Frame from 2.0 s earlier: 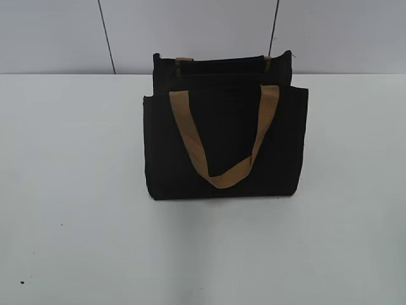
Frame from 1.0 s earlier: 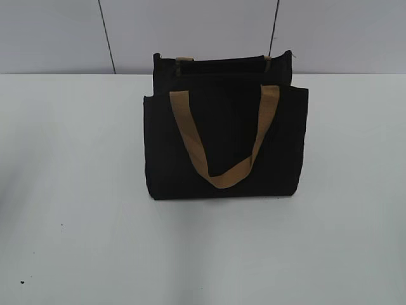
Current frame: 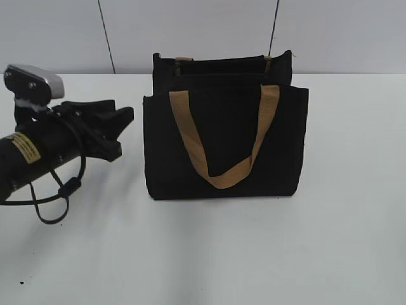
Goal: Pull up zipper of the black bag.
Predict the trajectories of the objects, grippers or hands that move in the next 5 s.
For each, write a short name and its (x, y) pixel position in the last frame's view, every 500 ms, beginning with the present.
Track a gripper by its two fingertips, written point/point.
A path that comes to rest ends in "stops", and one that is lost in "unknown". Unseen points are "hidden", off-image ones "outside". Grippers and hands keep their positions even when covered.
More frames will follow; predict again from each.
robot's left gripper: (115, 106)/(131, 112) (137, 134)/(152, 143) (156, 126)/(169, 136) (157, 133)/(168, 142) (165, 122)/(173, 129) (166, 136)/(167, 137) (142, 81)/(144, 82) (117, 41)/(118, 42) (118, 28)/(119, 30) (122, 18)/(124, 19) (128, 32)/(129, 34)
robot's right gripper: outside outside outside outside outside outside outside outside outside outside (252, 77)/(265, 69)

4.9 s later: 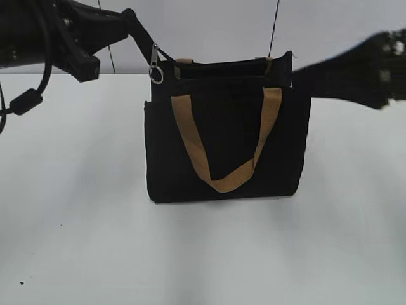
metal zipper pull with ring: (155, 65) (155, 66) (155, 67) (155, 68) (155, 73) (150, 75) (153, 74) (156, 72) (158, 71) (153, 60) (158, 51)
robot's left gripper: (126, 25)/(128, 26) (126, 43)/(127, 44) (130, 39)/(132, 40) (131, 39)/(132, 40) (131, 39)/(132, 40) (131, 39)/(132, 40) (131, 39)/(132, 40) (138, 32)/(140, 33) (139, 32)/(140, 33) (133, 38)/(135, 39) (117, 52)/(118, 53)
robot's right gripper: (279, 87)/(293, 80) (160, 85)/(176, 73) (136, 116)/(151, 101) (146, 94)/(162, 80) (152, 96)/(162, 89) (146, 79)/(154, 73) (131, 99)/(152, 81) (135, 106)/(157, 89) (147, 92)/(153, 89) (151, 74)/(151, 74) (172, 61)/(172, 61)

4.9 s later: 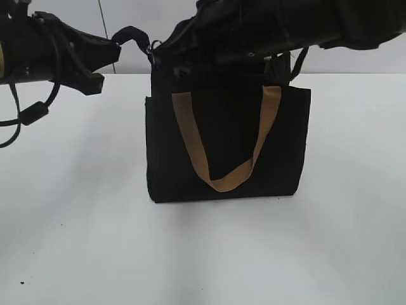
metal zipper pull with ring: (154, 50) (172, 55) (182, 55) (238, 53) (267, 61) (268, 73) (267, 78) stops
robot's left gripper: (118, 50)/(119, 51) (112, 55)/(113, 56) (89, 55)/(91, 56) (81, 57)/(83, 58) (83, 56)/(84, 57) (68, 68)/(103, 75) (27, 110)/(66, 117) outside outside stops
robot's right gripper: (159, 59)/(159, 59) (184, 67)/(184, 67) (193, 61)/(193, 61) (248, 59)/(248, 59) (281, 55)/(281, 55) (240, 69)/(269, 65) (283, 96)/(319, 91) (369, 170)/(405, 154) outside stops

